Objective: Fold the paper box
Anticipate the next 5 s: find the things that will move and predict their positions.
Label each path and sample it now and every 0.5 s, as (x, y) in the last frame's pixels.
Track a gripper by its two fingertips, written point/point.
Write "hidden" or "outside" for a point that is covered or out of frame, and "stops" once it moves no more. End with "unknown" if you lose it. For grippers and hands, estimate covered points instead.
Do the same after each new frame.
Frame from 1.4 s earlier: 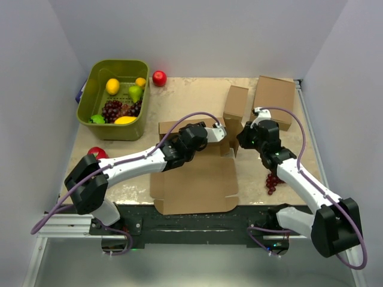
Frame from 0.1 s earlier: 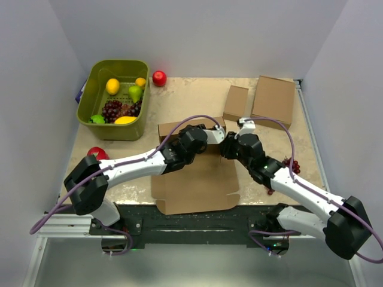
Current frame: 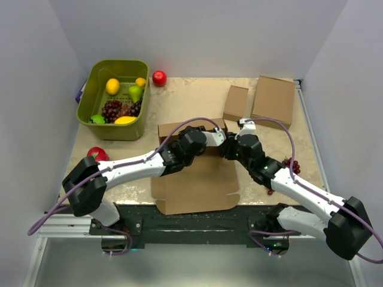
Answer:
robot's right gripper: (218, 145)/(225, 145) (238, 135)/(254, 138) (233, 146)/(248, 147) (224, 145)/(239, 144) (220, 142)/(234, 140) (219, 140)/(230, 137) (217, 138)/(227, 135) (217, 135)/(221, 134) (220, 134)/(222, 133) (219, 134)/(226, 133) (215, 134)/(224, 133)

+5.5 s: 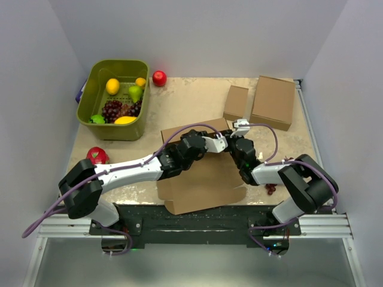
robot's left gripper: (194, 132)/(195, 135) (196, 132)/(197, 134) (195, 128)/(201, 140) (173, 119)/(193, 133) (156, 137)/(177, 146) (159, 135)/(175, 140) (169, 137)/(169, 137) (167, 136)/(167, 136) (165, 136)/(170, 137) (166, 135)/(182, 142) (185, 128)/(199, 143)
robot's right gripper: (220, 133)/(223, 133) (223, 133)/(223, 133) (226, 135)/(227, 135) (229, 137)/(230, 137) (230, 138)/(230, 138) (230, 138)/(230, 138) (229, 137)/(230, 137) (229, 134)/(230, 134) (227, 133)/(230, 134) (221, 131)/(239, 131) (220, 132)/(239, 129)

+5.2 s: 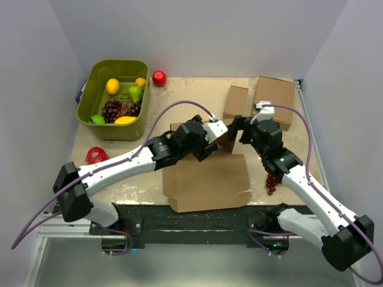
brown cardboard box with hinged lid: (205, 167) (205, 167) (204, 167) (194, 162) (204, 136) (207, 138) (207, 138) (205, 132) (204, 121) (196, 127) (192, 148)
robot's left gripper: (196, 129)/(208, 146) (201, 123)/(210, 141) (199, 120)/(202, 125) (179, 110)/(181, 112) (166, 116)/(166, 116) (168, 118)/(168, 118) (169, 118)/(169, 118) (165, 115)/(178, 121) (166, 94)/(182, 105) (164, 93)/(179, 108) (160, 94)/(171, 110)
robot's right gripper: (228, 126)/(249, 126) (248, 117)/(267, 122) (247, 117)/(265, 122) (245, 116)/(263, 120) (241, 124)/(258, 129) (244, 125)/(261, 130) (242, 132)/(258, 137) (244, 127)/(244, 127) (236, 104)/(237, 104) (223, 106)/(223, 106) (214, 120)/(214, 120)

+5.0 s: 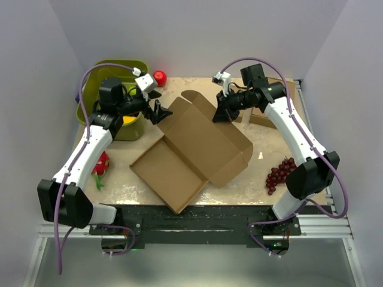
brown cardboard box with hinged lid: (191, 150) (191, 152) (192, 147) (195, 136) (190, 122) (190, 121) (192, 122) (201, 132) (210, 148) (212, 143) (212, 142)
bunch of dark red grapes: (282, 174) (282, 174) (282, 174) (282, 174) (282, 174) (282, 174) (281, 174) (277, 164) (278, 144) (283, 114) (264, 87)
robot's left gripper: (161, 95)/(172, 111) (166, 103)/(175, 115) (179, 115)/(179, 115) (166, 110)/(166, 110) (156, 103)/(156, 103) (157, 102)/(157, 102) (161, 104)/(161, 104) (174, 114)/(174, 114) (171, 115)/(178, 121) (163, 110)/(178, 120) (140, 95)/(160, 104)
robot's right gripper: (214, 120)/(214, 120) (213, 121)/(213, 121) (213, 125)/(217, 120) (240, 101)/(261, 98) (264, 136)/(284, 147) (282, 158)/(300, 171) (272, 166)/(288, 178) (275, 159)/(279, 163) (279, 141)/(283, 145) (300, 105)/(304, 109) (264, 78)/(269, 77)

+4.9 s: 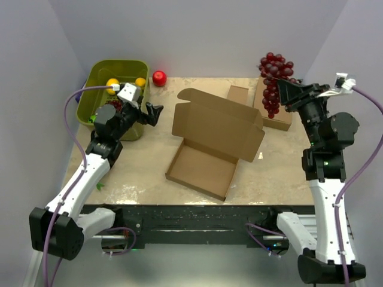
brown cardboard box with hinged lid: (212, 142) (212, 142) (212, 142) (212, 142) (212, 142) (212, 142) (212, 142) (212, 141) (213, 140) (213, 138) (208, 134)
bunch of dark red grapes: (276, 82) (208, 113) (205, 156) (203, 167) (202, 171) (202, 172) (202, 172) (202, 172) (202, 171) (202, 170) (198, 166)
robot's left gripper: (143, 97)/(162, 105) (121, 94)/(144, 99) (124, 96)/(146, 101) (126, 96)/(147, 102) (137, 99)/(157, 108) (151, 104)/(168, 114) (156, 98)/(172, 107) (162, 105)/(175, 114) (173, 110)/(183, 118) (184, 113)/(184, 113) (171, 107)/(171, 107)
robot's right gripper: (279, 78)/(284, 79) (210, 109)/(213, 107) (201, 151)/(204, 149) (201, 165)/(204, 164) (192, 162)/(208, 153) (202, 115)/(223, 105) (241, 98)/(259, 100) (238, 101)/(256, 102) (237, 103)/(254, 102) (244, 101)/(264, 101) (245, 108)/(265, 110)

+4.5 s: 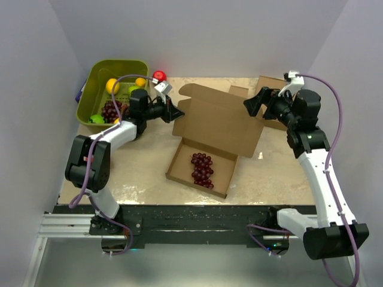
brown cardboard box with hinged lid: (213, 138) (207, 134) (201, 130) (199, 129) (201, 124) (203, 117) (205, 122) (207, 128) (208, 134) (213, 141) (215, 148)
bunch of dark red grapes: (202, 170) (198, 166) (193, 162) (192, 160) (196, 155) (198, 147) (201, 150) (203, 154) (206, 152) (213, 149) (216, 152)
robot's left gripper: (184, 112)/(184, 112) (170, 107)/(170, 107) (170, 107)/(170, 107) (169, 107)/(169, 107) (173, 105)/(173, 105) (174, 97)/(174, 97) (177, 108)/(177, 108) (179, 113)/(179, 113) (180, 119)/(180, 119) (186, 129)/(186, 129) (180, 148)/(188, 150)
robot's right gripper: (245, 101)/(265, 101) (244, 110)/(264, 111) (237, 112)/(253, 111) (234, 115)/(240, 115) (236, 111)/(237, 111) (236, 99)/(236, 99) (237, 109)/(237, 109) (238, 115)/(240, 115) (237, 121)/(240, 122) (236, 140)/(243, 142) (236, 145)/(247, 148)

